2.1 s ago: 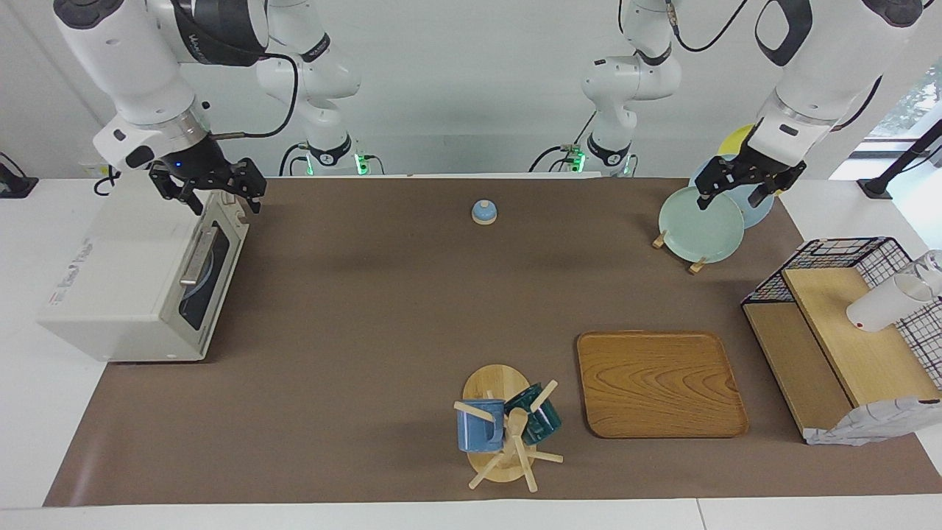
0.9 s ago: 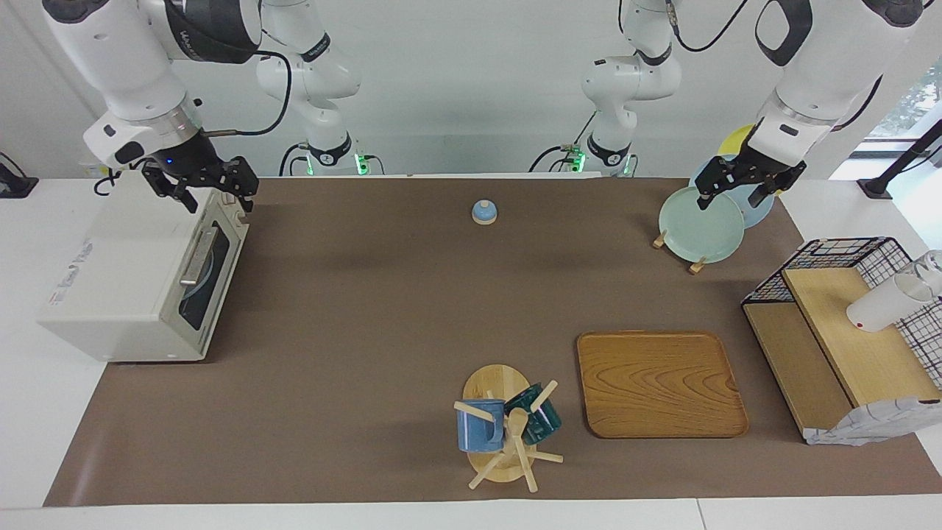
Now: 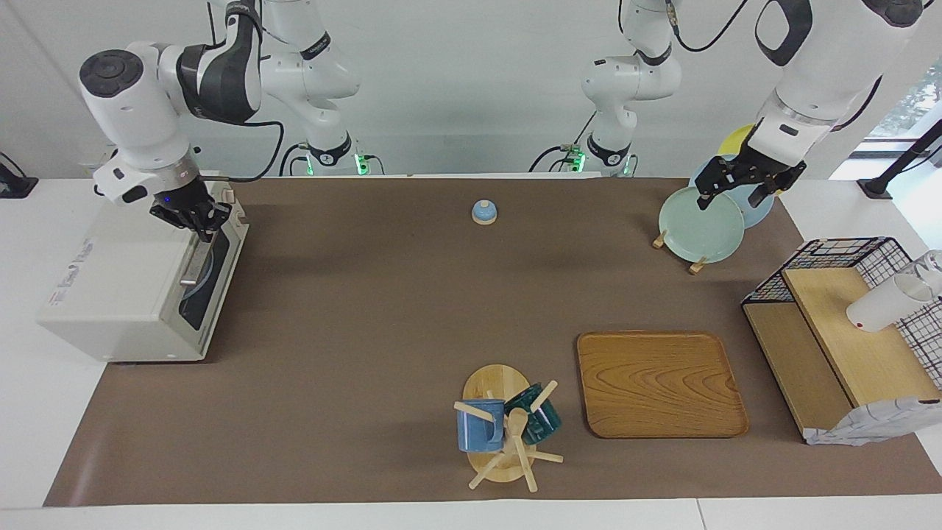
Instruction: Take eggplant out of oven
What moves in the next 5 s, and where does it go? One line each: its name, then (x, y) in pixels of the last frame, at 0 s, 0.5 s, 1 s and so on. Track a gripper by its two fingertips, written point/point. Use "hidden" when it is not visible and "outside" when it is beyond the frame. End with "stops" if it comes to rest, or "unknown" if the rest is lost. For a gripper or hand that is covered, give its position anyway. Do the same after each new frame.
toaster oven door: (210, 275) (210, 275) (213, 275) (233, 278) (249, 287) (258, 297) stops
light blue plate: (188, 271) (188, 271) (188, 271) (190, 271) (197, 271) (204, 273) (208, 274) (210, 274) (211, 275) (217, 281) (282, 277)
dark purple eggplant: hidden hidden hidden hidden (191, 271) (201, 273) (207, 274) (209, 274) (210, 275) (218, 284) (271, 278)
robot's right gripper: (206, 238)/(207, 238) (194, 245)/(195, 245) (209, 251)/(210, 251) (259, 271)/(259, 271) (283, 294)/(283, 294) (296, 307)/(296, 307) (300, 300)/(305, 301) (247, 276)/(271, 280) (248, 282)/(267, 284) (262, 275)/(264, 275) (324, 266)/(325, 266)

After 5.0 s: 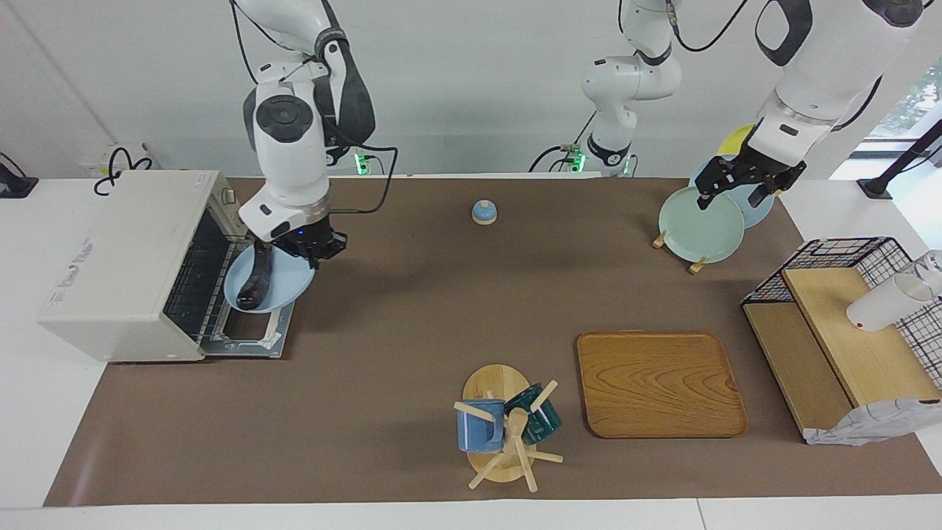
toaster oven door: (258, 297) (258, 297) (258, 297) (258, 297) (258, 297) (258, 297) (258, 297) (258, 297) (258, 297) (254, 292) (232, 280)
light blue plate: (268, 277) (414, 275) (469, 290) (489, 296) stops
dark purple eggplant: (258, 278) (398, 274) (453, 287) (484, 295) (492, 296) stops
robot's left gripper: (705, 205)/(753, 202) (705, 205)/(753, 202) (705, 205)/(753, 202) (705, 205)/(753, 202) (705, 205)/(753, 202) (705, 205)/(753, 202) (702, 205)/(750, 202) (614, 217)/(661, 216) (510, 264)/(552, 262) (481, 283)/(520, 283) (472, 294)/(509, 295)
robot's right gripper: (314, 266)/(315, 266) (454, 274)/(455, 274) (520, 286)/(522, 286) (517, 290)/(535, 294) (417, 292)/(423, 293) (335, 296)/(336, 296) (309, 303)/(309, 303) (309, 300)/(309, 300) (299, 300)/(300, 300) (292, 292)/(293, 292) (244, 262)/(244, 262)

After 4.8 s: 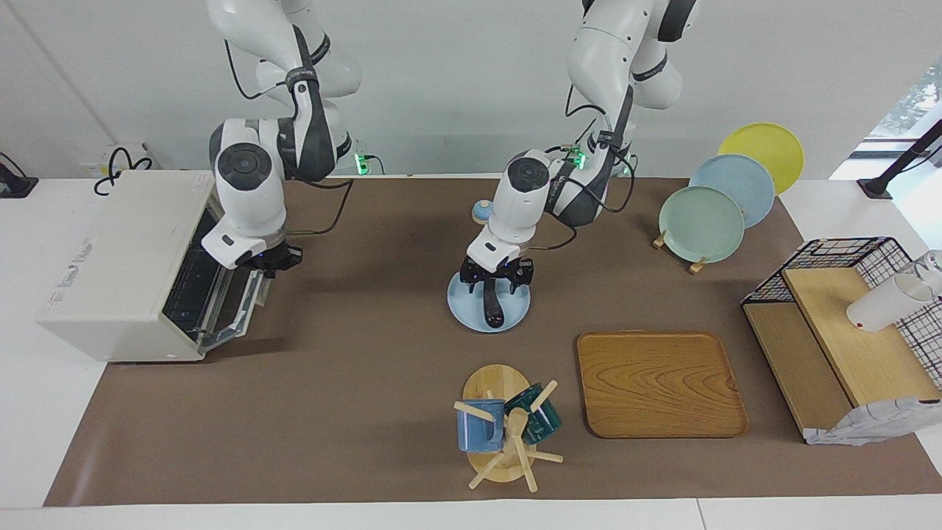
toaster oven door: (238, 281) (220, 277) (212, 275) stops
dark purple eggplant: (492, 296) (492, 296) (494, 296) (528, 303) (608, 335) (664, 387) stops
robot's left gripper: (472, 293)/(509, 294) (476, 296)/(505, 297) (485, 299)/(499, 299) (507, 299)/(519, 298) (603, 329)/(616, 328) (656, 383)/(669, 381) (658, 391)/(671, 390) (656, 385)/(679, 385) (679, 329)/(725, 328) (693, 247)/(743, 247) (678, 213)/(724, 212)
robot's right gripper: (268, 273)/(268, 273) (211, 254)/(212, 254) (212, 236)/(231, 236) (205, 233)/(249, 231) (196, 221)/(246, 218) stops

